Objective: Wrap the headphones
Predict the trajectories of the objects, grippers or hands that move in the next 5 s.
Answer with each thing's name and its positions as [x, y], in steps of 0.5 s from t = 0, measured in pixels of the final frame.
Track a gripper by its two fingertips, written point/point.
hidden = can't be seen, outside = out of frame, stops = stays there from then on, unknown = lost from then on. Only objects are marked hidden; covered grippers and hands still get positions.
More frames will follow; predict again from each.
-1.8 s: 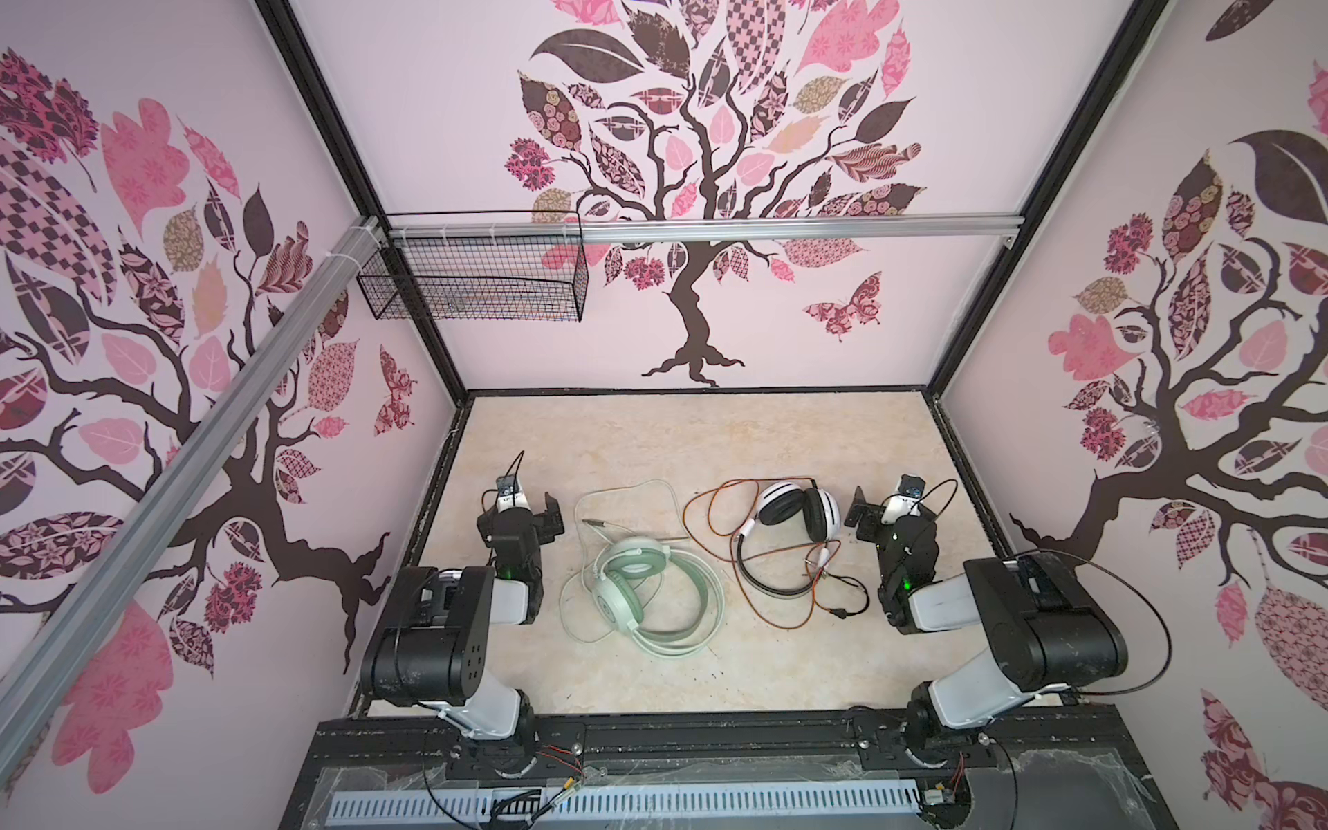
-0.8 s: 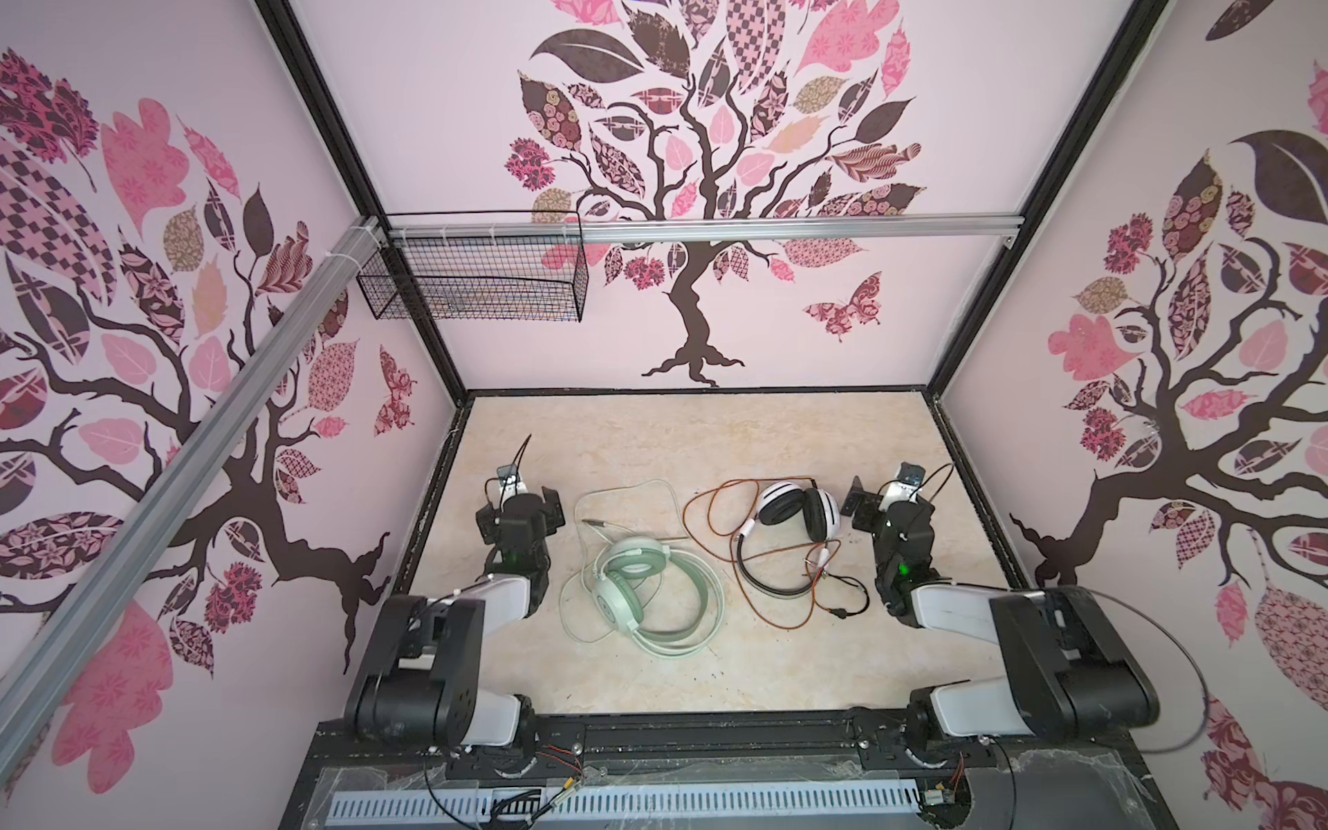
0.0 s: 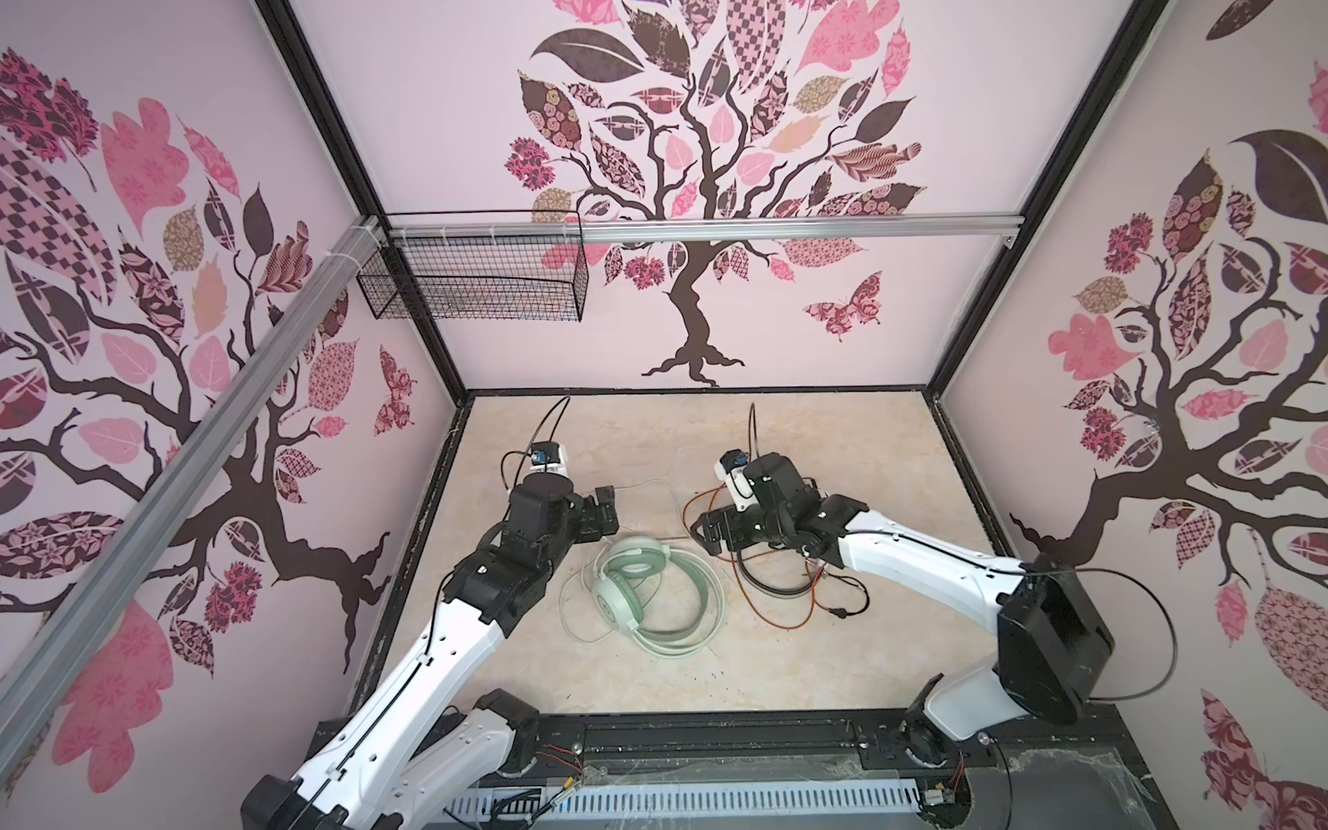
mint green headphones: [654, 589] [654, 589] [654, 589] [654, 589] [656, 587] [665, 565] [678, 540] [690, 516] [695, 502] stops
robot's left gripper: [558, 497]/[612, 490] [547, 535]/[598, 530] [546, 549]/[596, 553] [547, 549]/[598, 553] [546, 549]/[597, 552] [557, 548]/[608, 552] [594, 535]/[651, 540] [605, 539]/[664, 541] [628, 534]/[685, 525] [628, 541]/[674, 527] [635, 546]/[681, 530]
robot's right gripper: [694, 529]/[735, 514] [658, 576]/[683, 541] [646, 570]/[651, 522] [636, 567]/[636, 525] [633, 566]/[635, 543] [660, 536]/[669, 524] [702, 520]/[716, 511] [732, 491]/[748, 494] [737, 486]/[754, 491] stops

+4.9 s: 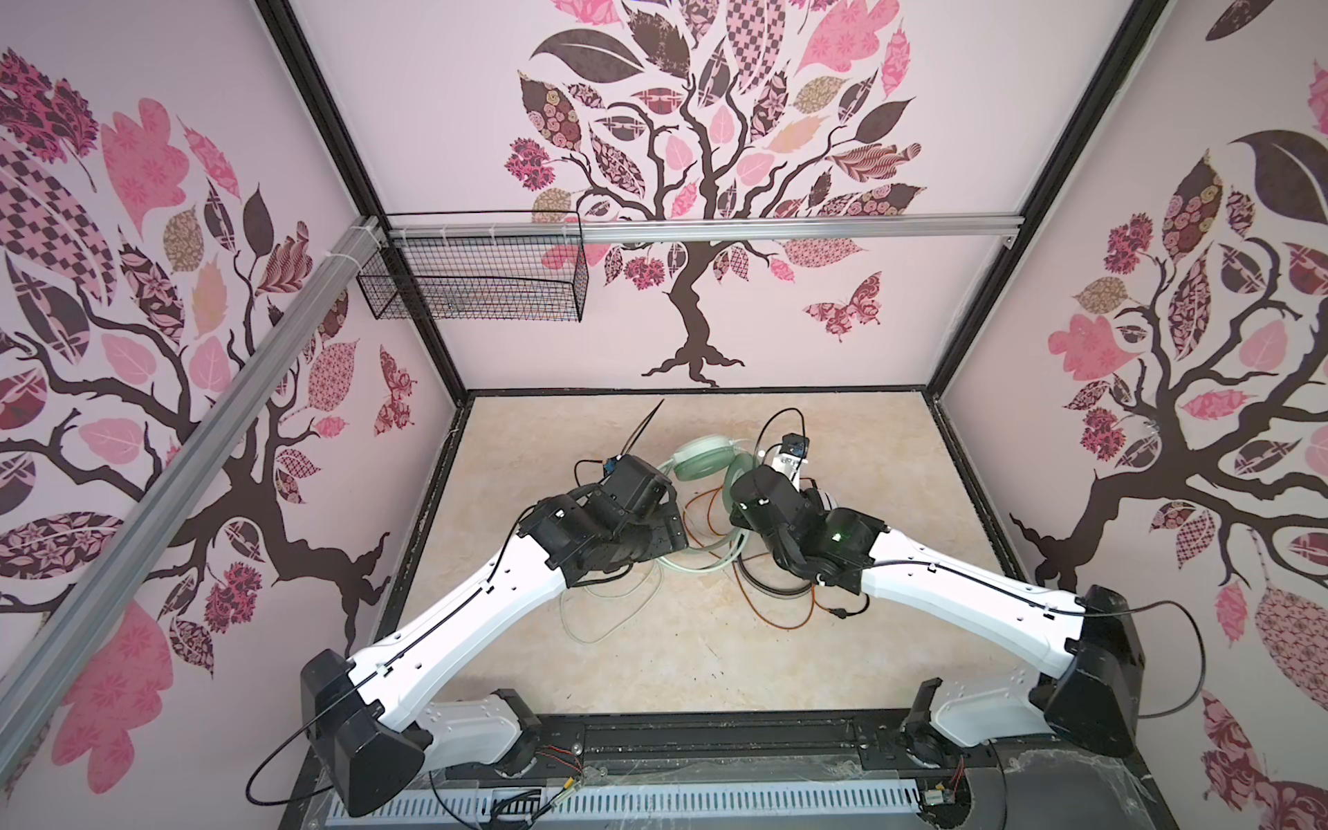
mint green headphones: [701, 498] [704, 497] [653, 500] [650, 499] [682, 495] [690, 482] [678, 460] [675, 446] [672, 435] [663, 440] [628, 465]
robot's left gripper: [633, 545]/[681, 529] [649, 539]/[666, 533] [598, 538]/[600, 537] [591, 541]/[593, 540] [630, 529]/[631, 529] [634, 518]/[636, 518] [624, 504]/[625, 503] [623, 492]/[624, 491] [622, 488]/[624, 487] [617, 484]/[618, 483] [561, 509]/[563, 508]
robot's right gripper: [744, 483]/[761, 488] [744, 483]/[761, 487] [743, 486]/[792, 470] [777, 494]/[798, 505] [736, 525]/[759, 522] [735, 528]/[760, 506] [742, 544]/[764, 523] [709, 542]/[724, 528] [707, 522]/[722, 512] [705, 518]/[705, 518] [769, 485]/[771, 483]

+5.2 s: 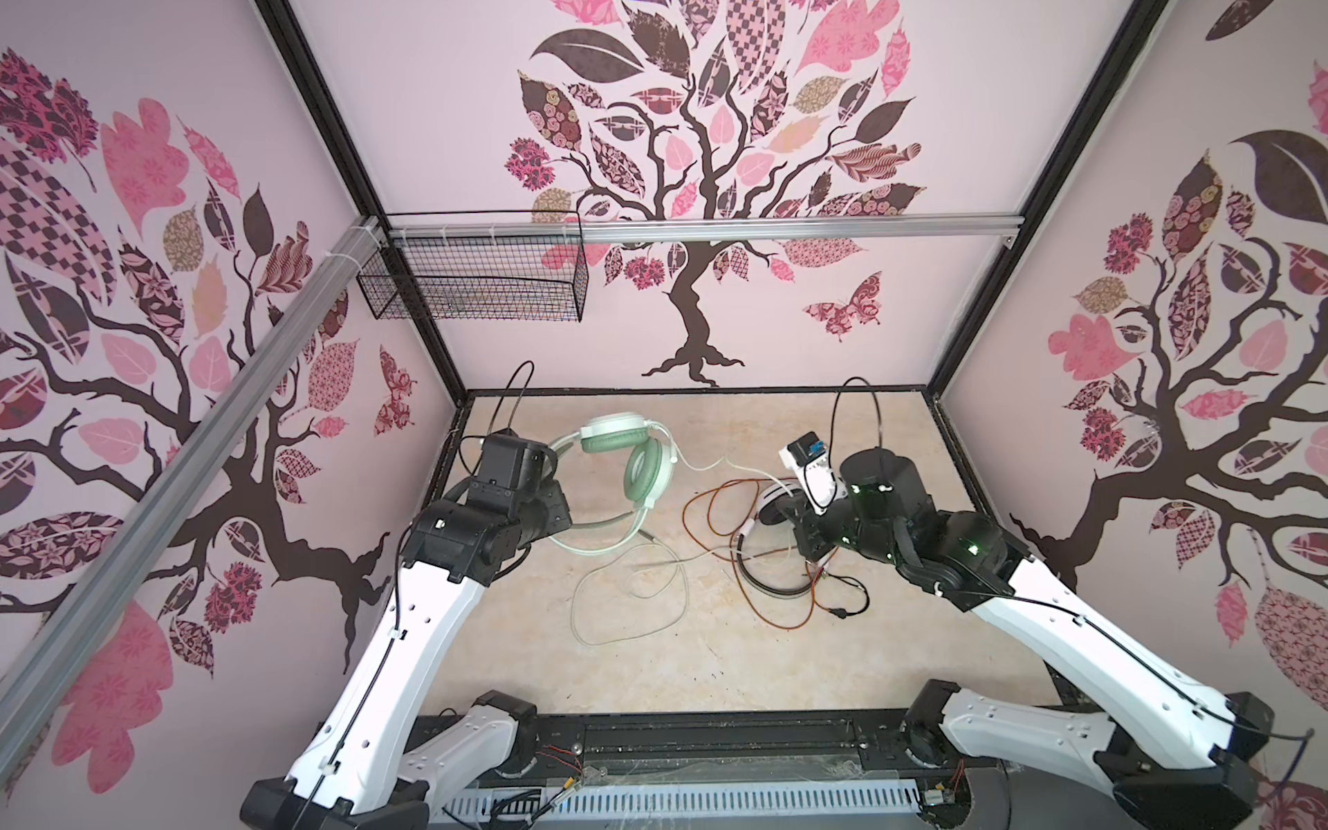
mint green headphones: [614, 475] [625, 500] [635, 525] [669, 564] [697, 589] [697, 578] [681, 546] [665, 513] [658, 494] [660, 471] [688, 420]
robot's left gripper: [548, 507]/[550, 506] [550, 509]/[552, 509] [571, 535]/[573, 535] [610, 564]/[611, 564] [640, 586]/[642, 586] [647, 588]/[648, 589] [646, 579]/[648, 580] [618, 548]/[620, 548] [594, 534]/[596, 533] [614, 512]/[616, 511] [639, 468]/[640, 467]
robot's right gripper: [778, 504]/[780, 502] [725, 549]/[726, 546] [686, 491]/[687, 488] [708, 455]/[709, 453] [651, 445]/[652, 442] [648, 418]/[650, 415] [683, 501]/[709, 470] [723, 568]/[746, 539] [711, 609]/[725, 579] [695, 617]/[713, 588] [694, 601]/[718, 567]

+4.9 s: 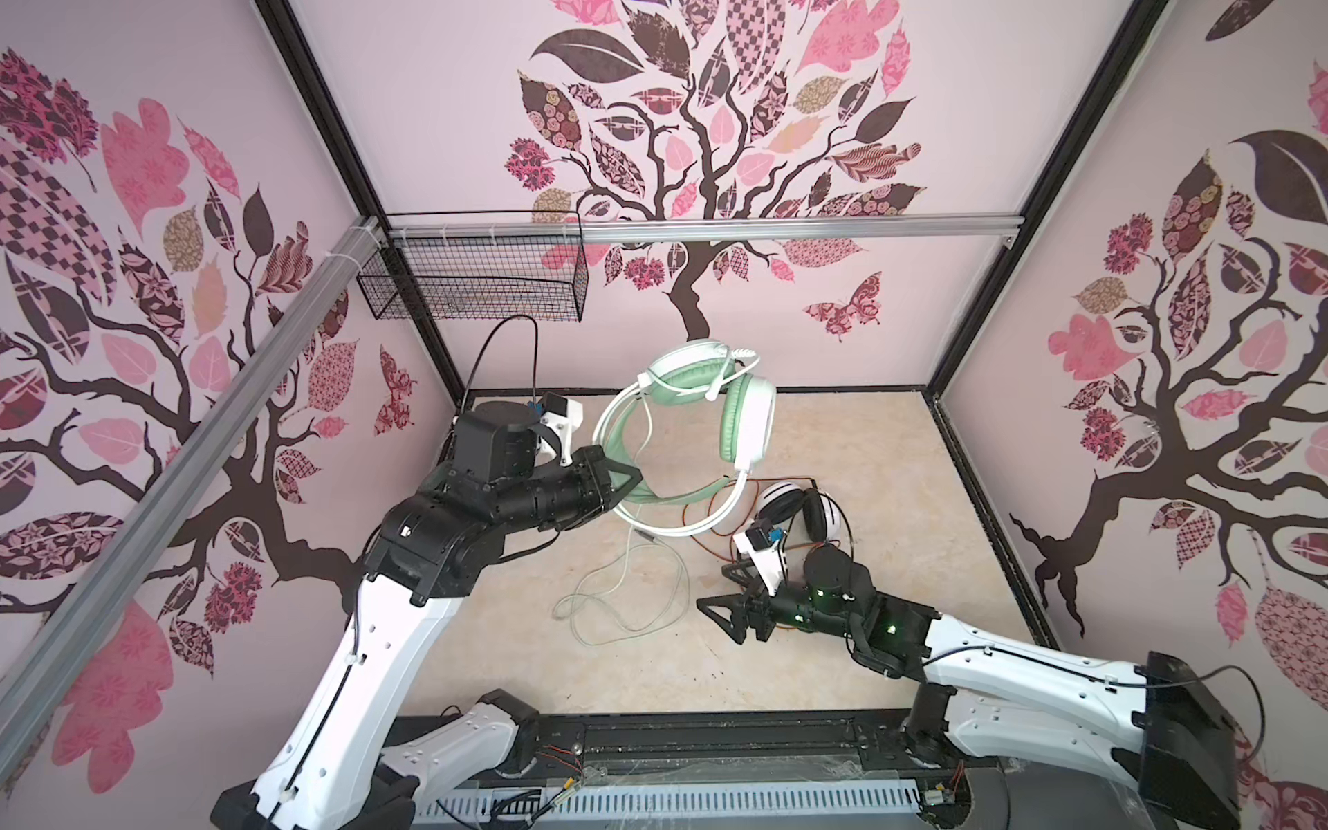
mint green headphones: [687, 430] [696, 397] [703, 377] [705, 365] [695, 361] [669, 370] [640, 392] [615, 440] [615, 444] stops
robot's left gripper: [638, 477]/[640, 476] [642, 452]/[643, 451] [649, 427]/[651, 426] [653, 425]/[654, 424] [647, 418]/[649, 417] [610, 418]/[612, 417] [572, 428]/[574, 427] [538, 465]/[540, 465] stops
robot's right gripper: [697, 604]/[721, 572] [665, 602]/[691, 560] [612, 561]/[640, 527] [575, 522]/[600, 505] [599, 557]/[600, 556] [683, 592]/[684, 590] [759, 608]/[761, 606] [766, 595]/[768, 593] [753, 637]/[754, 634] [741, 658]/[742, 655] [751, 622]/[752, 619]

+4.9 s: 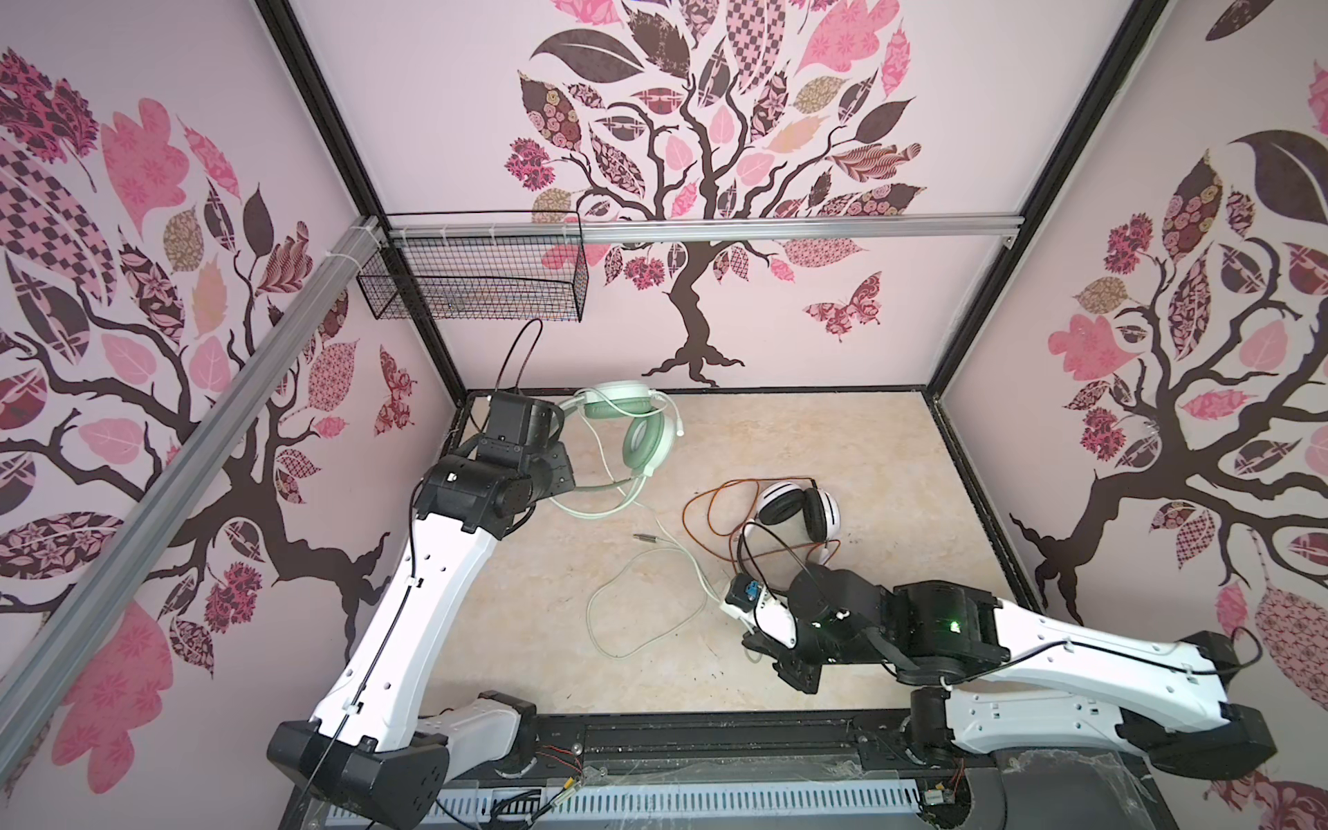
mint green headphones: [614, 442] [633, 493] [652, 544] [670, 596] [672, 610] [674, 603] [680, 598] [677, 600] [674, 601] [671, 592] [672, 566]
robot's left gripper: [545, 467]/[548, 467] [544, 513]/[546, 513] [590, 555]/[592, 555] [605, 595]/[607, 595] [606, 613]/[607, 613] [609, 611]/[611, 611] [618, 605]/[619, 605] [616, 605]/[618, 605] [611, 611]/[612, 611] [610, 605]/[611, 605] [604, 581]/[606, 582]
robot's right gripper: [745, 643]/[746, 640] [739, 548]/[741, 545] [705, 495]/[706, 492] [687, 473]/[688, 470] [662, 467]/[662, 464] [635, 492]/[635, 489] [627, 489]/[627, 486] [635, 495]/[635, 492] [676, 551]/[701, 508] [748, 516]/[798, 505] [752, 556]/[796, 543]

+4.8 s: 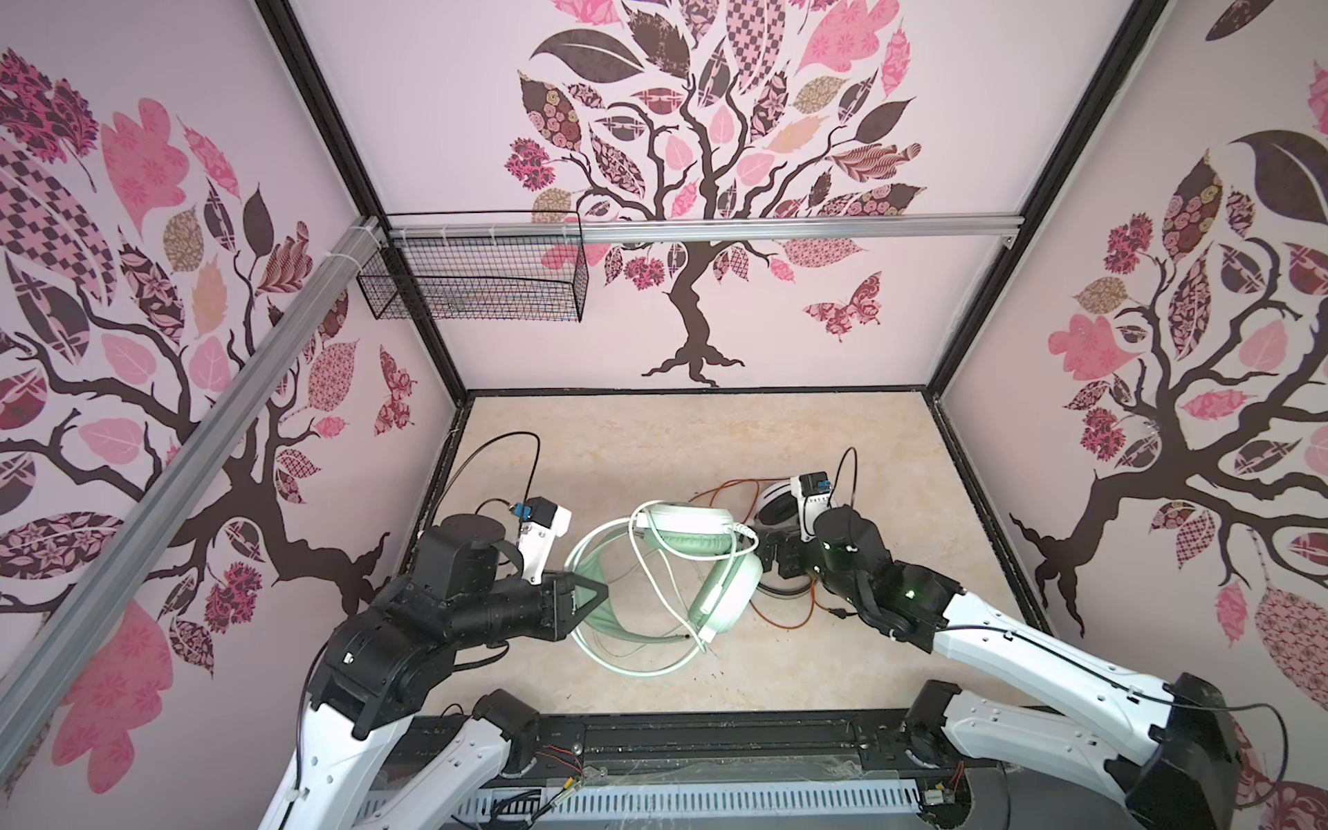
mint green headphones: [668, 583] [677, 541] [687, 498] [691, 488] [670, 468] [649, 449] [638, 438] [636, 441] [617, 454] [618, 492] [633, 531]
robot's left gripper: [607, 592]/[608, 592] [611, 553]/[612, 553] [622, 515]/[623, 515] [624, 505]/[626, 505] [622, 498]/[624, 498] [603, 474]/[605, 474] [569, 457]/[571, 456] [565, 453]/[568, 452] [533, 462]/[535, 462] [539, 497]/[542, 497] [572, 541]/[574, 541]
robot's right gripper: [747, 529]/[796, 519] [740, 575]/[776, 550] [700, 566]/[728, 545] [671, 517]/[693, 508] [670, 510]/[672, 510] [687, 568]/[688, 567] [704, 622]/[705, 621] [711, 636]/[712, 634] [735, 628]/[736, 625] [728, 577]/[729, 575] [716, 519]/[716, 516]

